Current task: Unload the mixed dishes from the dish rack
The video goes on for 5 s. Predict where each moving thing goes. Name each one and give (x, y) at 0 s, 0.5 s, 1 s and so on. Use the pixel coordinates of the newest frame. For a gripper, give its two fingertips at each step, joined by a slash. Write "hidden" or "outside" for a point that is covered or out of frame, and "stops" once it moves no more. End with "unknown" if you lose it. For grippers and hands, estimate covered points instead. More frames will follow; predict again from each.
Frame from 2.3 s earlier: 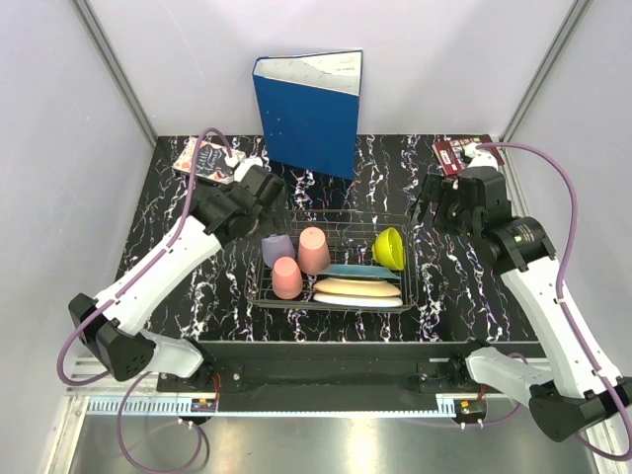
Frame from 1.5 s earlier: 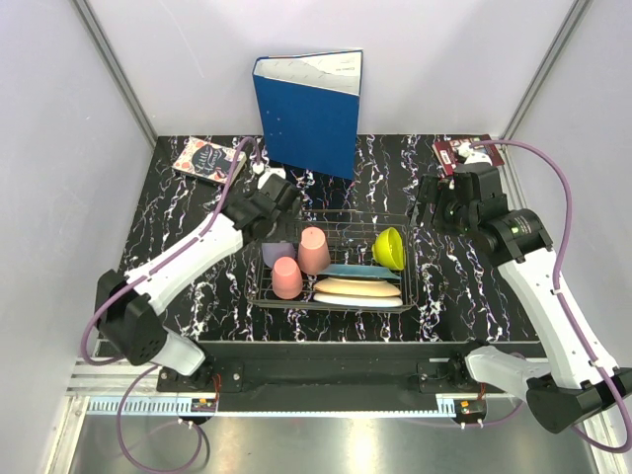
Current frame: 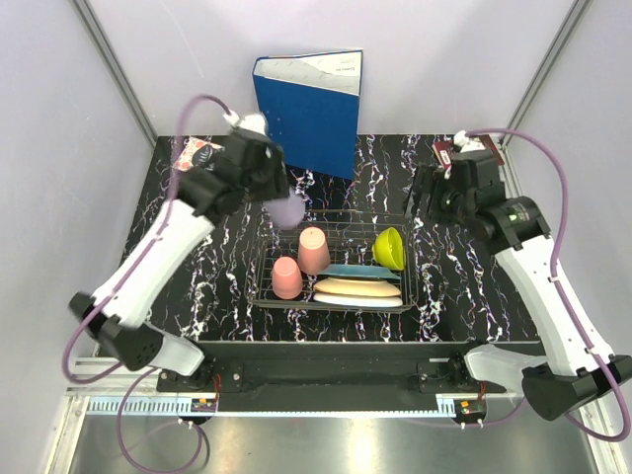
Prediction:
lavender cup: (284, 207) (315, 183) (338, 173) (343, 176) (415, 153) (485, 189) (496, 201) stops
robot's left gripper: (260, 189)/(285, 186) (275, 179)/(289, 172) (307, 163)/(309, 159) (312, 169)/(313, 165) (292, 191)/(309, 180) (251, 222)/(284, 218) (239, 228)/(274, 225) (239, 228)/(275, 226) (249, 228)/(286, 227) (283, 222)/(318, 224) (300, 232)/(332, 235)
robot's right gripper: (405, 206)/(441, 212) (387, 158)/(411, 166) (368, 177)/(380, 183) (366, 174)/(369, 175) (416, 142)/(416, 142) (494, 171)/(494, 171) (491, 189)/(491, 189) (479, 180)/(499, 197) (422, 118)/(449, 141) (389, 206)/(417, 221) (394, 212)/(422, 225)

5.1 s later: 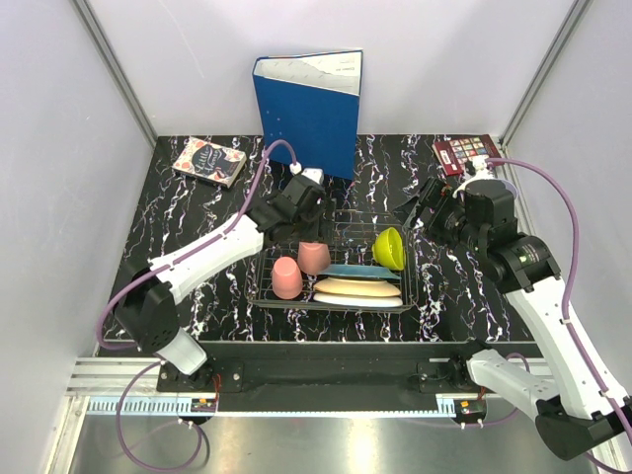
tall salmon cup: (313, 251) (318, 252) (315, 255) (335, 224) (350, 206) (344, 225) (325, 243) (287, 252) stops
short pink cup: (286, 277) (286, 277) (286, 277) (286, 277) (286, 277) (286, 277) (283, 279) (274, 283) stops
robot's left gripper: (302, 233)/(331, 235) (308, 234)/(329, 236) (306, 235)/(328, 237) (297, 175)/(315, 175) (322, 185)/(331, 182) (319, 182)/(326, 180) (322, 179)/(322, 179) (321, 181)/(321, 181) (295, 211)/(315, 204) (259, 240)/(294, 235) (264, 253)/(297, 243)
robot's right gripper: (394, 212)/(422, 225) (394, 213)/(422, 226) (395, 218)/(423, 232) (385, 197)/(410, 208) (372, 183)/(386, 189) (385, 195)/(397, 197) (378, 207)/(392, 213) (379, 208)/(392, 213) (379, 211)/(397, 216) (378, 212)/(399, 218) (377, 217)/(400, 222)

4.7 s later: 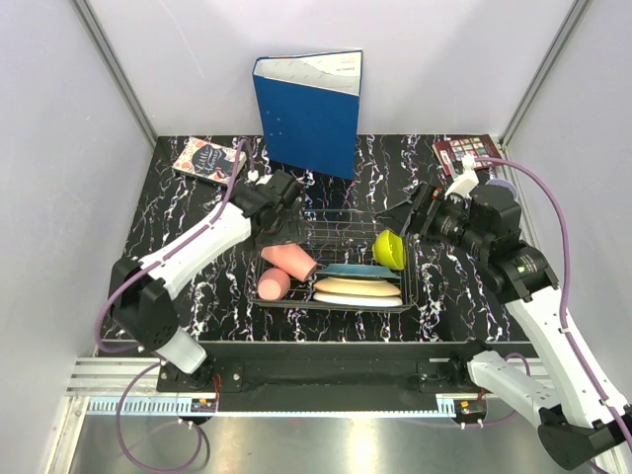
tall salmon cup: (288, 255) (288, 255) (288, 255) (291, 259) (289, 247) (307, 222) (335, 228) (337, 225) (352, 228) (374, 208) (455, 149)
robot's left gripper: (260, 247)/(294, 241) (262, 253)/(295, 244) (264, 250)/(297, 245) (275, 268)/(303, 256) (273, 258)/(299, 245) (295, 207)/(323, 198) (337, 229)/(348, 250) (330, 222)/(336, 254) (349, 222)/(353, 255) (349, 211)/(358, 243) (284, 197)/(320, 203)
robot's right gripper: (377, 215)/(399, 221) (377, 218)/(401, 222) (378, 223)/(402, 227) (380, 227)/(404, 231) (382, 226)/(407, 230) (383, 197)/(408, 201) (375, 182)/(399, 187) (366, 207)/(390, 215) (355, 231)/(376, 235) (371, 222)/(371, 222) (470, 157)/(470, 157)

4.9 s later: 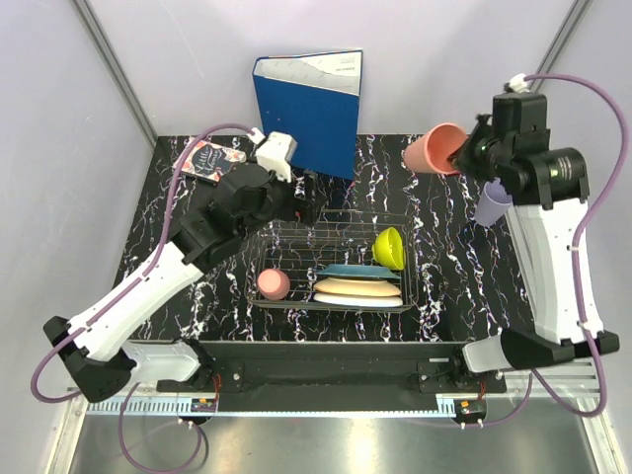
tall salmon cup: (436, 149) (509, 152) (510, 166) (508, 176) (501, 194) stops
short pink cup: (274, 283) (274, 283) (274, 283) (274, 283) (274, 283) (274, 283) (274, 283) (276, 284) (279, 284) (287, 265) (304, 175)
robot's left gripper: (288, 187)/(325, 197) (263, 233)/(298, 234) (261, 241)/(295, 242) (264, 243)/(298, 244) (266, 245)/(300, 247) (265, 247)/(300, 248) (258, 268)/(293, 264) (259, 287)/(293, 280) (268, 292)/(294, 287) (271, 274)/(297, 272) (284, 180)/(304, 180)
robot's right gripper: (454, 160)/(454, 160) (531, 164)/(531, 164) (532, 170)/(532, 170) (523, 186)/(523, 186) (510, 168)/(528, 192) (398, 99)/(426, 116) (366, 215)/(393, 220) (365, 212)/(391, 217) (365, 216)/(392, 221) (366, 217)/(393, 221) (352, 188)/(371, 188)

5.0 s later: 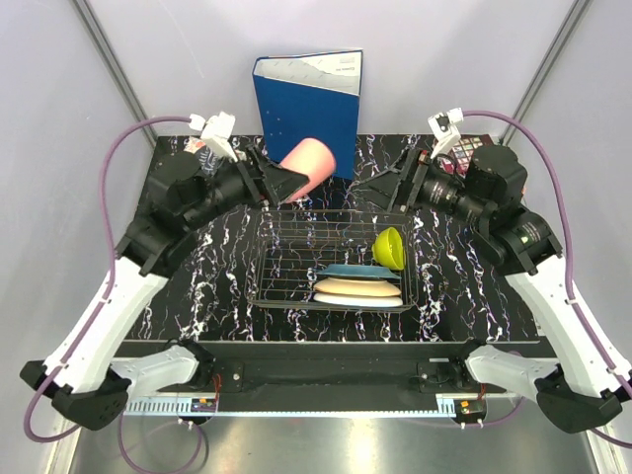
short pink cup: (305, 170) (346, 162) (340, 171) (342, 174) (347, 177) (439, 155) (479, 234) (500, 258) (501, 253) stops
robot's left gripper: (289, 177)/(308, 177) (341, 167)/(335, 164) (336, 176)/(326, 177) (340, 179)/(332, 179) (344, 179)/(338, 176) (308, 182)/(314, 170) (295, 227)/(315, 220) (292, 243)/(314, 238) stops
robot's right gripper: (352, 188)/(369, 187) (365, 192)/(374, 182) (377, 176)/(395, 167) (358, 176)/(369, 170) (360, 181)/(360, 180) (430, 150)/(430, 150) (475, 239)/(475, 239) (491, 249)/(491, 249) (494, 239)/(494, 239) (488, 234)/(499, 243) (462, 177)/(480, 193)

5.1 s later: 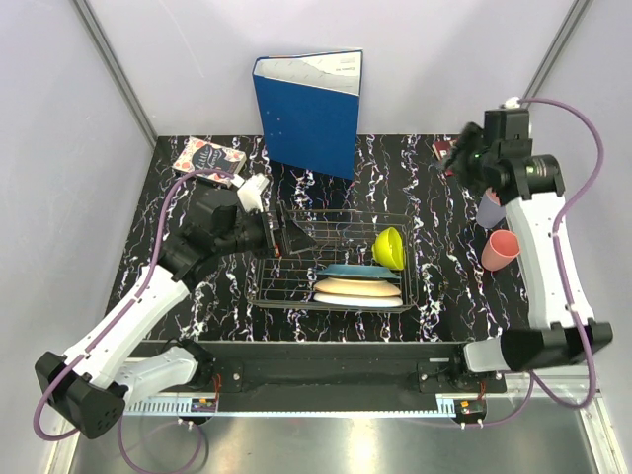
robot's left gripper: (293, 247)/(316, 243) (282, 236)/(311, 234) (280, 238)/(310, 231) (278, 241)/(306, 234) (278, 241)/(306, 234) (278, 242)/(307, 234) (279, 240)/(308, 233) (280, 239)/(308, 232) (280, 246)/(308, 238) (279, 253)/(307, 245) (278, 254)/(305, 247)
robot's right gripper: (440, 165)/(460, 179) (384, 206)/(417, 211) (385, 236)/(404, 239) (378, 238)/(395, 239) (381, 238)/(389, 239) (383, 240)/(388, 240) (388, 201)/(388, 201) (392, 209)/(402, 210) (400, 244)/(418, 249) (397, 254)/(414, 259) (397, 252)/(406, 256)

